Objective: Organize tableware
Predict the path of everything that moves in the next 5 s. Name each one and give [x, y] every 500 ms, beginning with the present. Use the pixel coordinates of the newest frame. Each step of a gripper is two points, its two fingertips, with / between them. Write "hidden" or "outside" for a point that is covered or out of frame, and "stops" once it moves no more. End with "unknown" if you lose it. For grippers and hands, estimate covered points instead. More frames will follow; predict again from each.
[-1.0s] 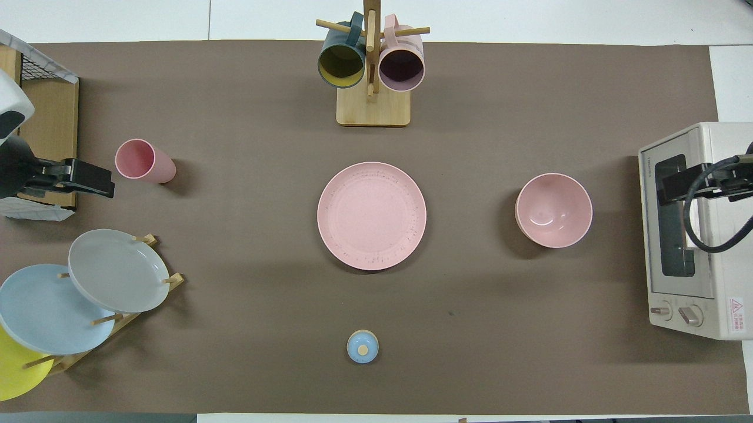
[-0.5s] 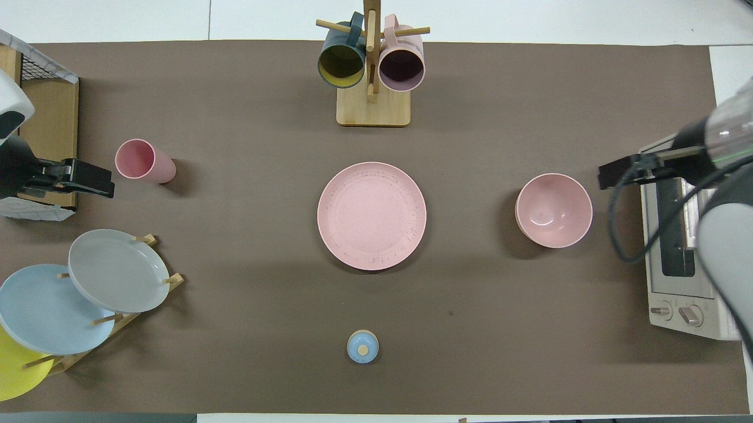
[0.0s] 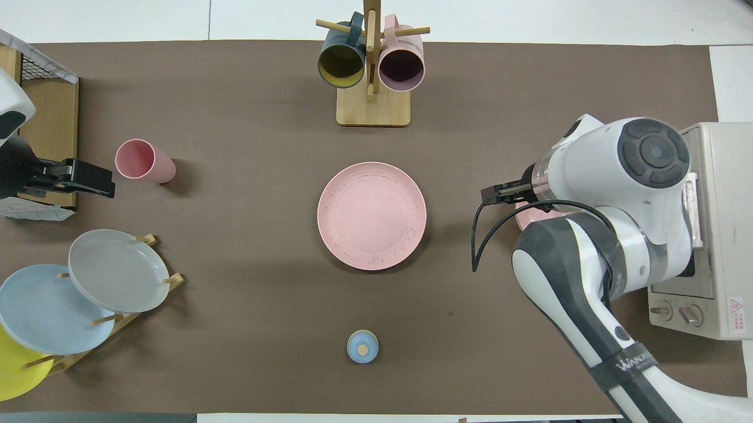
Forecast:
pink bowl: [553, 210] [553, 210] [553, 210] [554, 209] [538, 204] [462, 197] [372, 212] stops
pink cup without handle: [145, 161] [145, 161] [145, 161] [145, 161] [145, 161] [145, 161] [145, 161] [145, 161] [145, 161] [145, 161] [186, 152]
robot's left gripper: [113, 189]/[50, 189] [114, 190]/[51, 190] [114, 189]/[51, 189] [114, 188]/[51, 188] [113, 185]/[50, 185] [146, 160]/[92, 162] [174, 141]/[129, 144] [181, 149]/[138, 153] [185, 156]/[153, 160] [165, 158]/[163, 158] [191, 138]/[189, 139]
robot's right gripper: [540, 189]/[493, 197] [531, 209]/[497, 217] [524, 215]/[500, 222] [522, 218]/[516, 220] [511, 211]/[508, 212] [396, 201]/[393, 201] [339, 210]/[336, 210] [342, 209]/[339, 209] [356, 202]/[338, 200] [513, 153]/[482, 158] [644, 182]/[595, 193]

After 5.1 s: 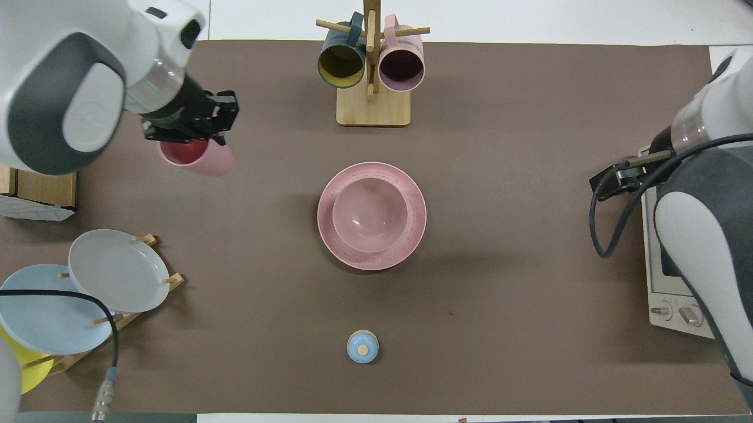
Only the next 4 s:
pink cup without handle: [195, 150] [336, 182] [359, 197] hidden [369, 213] stops
robot's left gripper: [219, 139]/[217, 140] [360, 174]/[358, 175] [374, 191]/[372, 192] [383, 200]/[380, 201] [388, 195]/[368, 204] [266, 147]/[211, 169] [122, 178]/[59, 189] [131, 195]/[70, 205] [101, 209]/[34, 218]
robot's right gripper: [659, 180]/[600, 193] [687, 179]/[624, 192] [701, 181]/[638, 191] [709, 185]/[645, 195] [715, 183]/[651, 192] [725, 180]/[659, 189] [730, 178]/[664, 185] [743, 179]/[677, 184] [745, 180]/[679, 184]

